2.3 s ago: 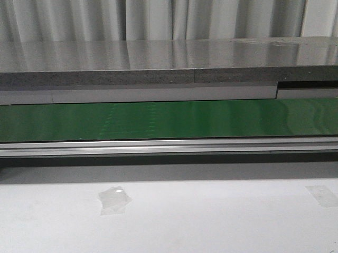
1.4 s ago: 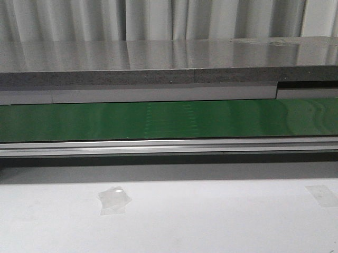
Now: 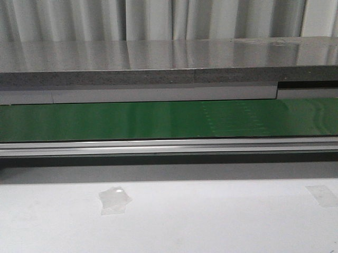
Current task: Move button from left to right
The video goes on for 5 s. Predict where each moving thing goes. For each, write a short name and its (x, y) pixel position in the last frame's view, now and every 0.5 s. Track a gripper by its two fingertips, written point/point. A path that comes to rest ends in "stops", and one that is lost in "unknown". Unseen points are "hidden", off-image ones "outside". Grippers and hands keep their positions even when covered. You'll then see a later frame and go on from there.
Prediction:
black push button with yellow cap: hidden hidden hidden hidden hidden (6, 108) (18, 111) (36, 113) (59, 112) (84, 112) (109, 111)

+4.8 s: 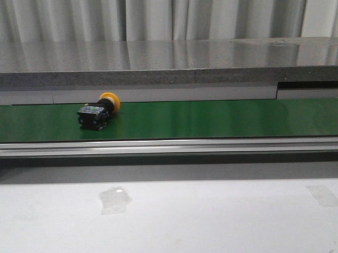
black push button with yellow cap: (99, 112) (124, 111) (148, 110) (172, 110) (196, 109) (219, 108) (244, 108) (269, 107) (295, 107) (308, 107) hidden
robot's right gripper: outside outside outside outside outside outside outside (311, 67)/outside (297, 92)/(332, 92) (298, 118)/(322, 117) (302, 96)/(325, 94)

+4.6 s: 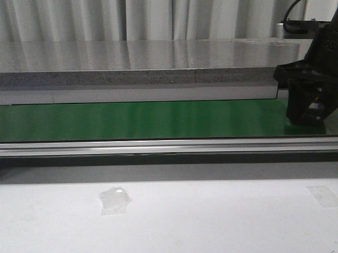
robot's right gripper: (299, 119)/(322, 118) (309, 79)/(333, 77) outside outside outside outside outside outside outside outside outside

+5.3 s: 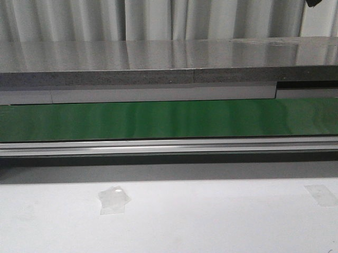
robot's right gripper: (318, 3)/outside outside outside outside stops

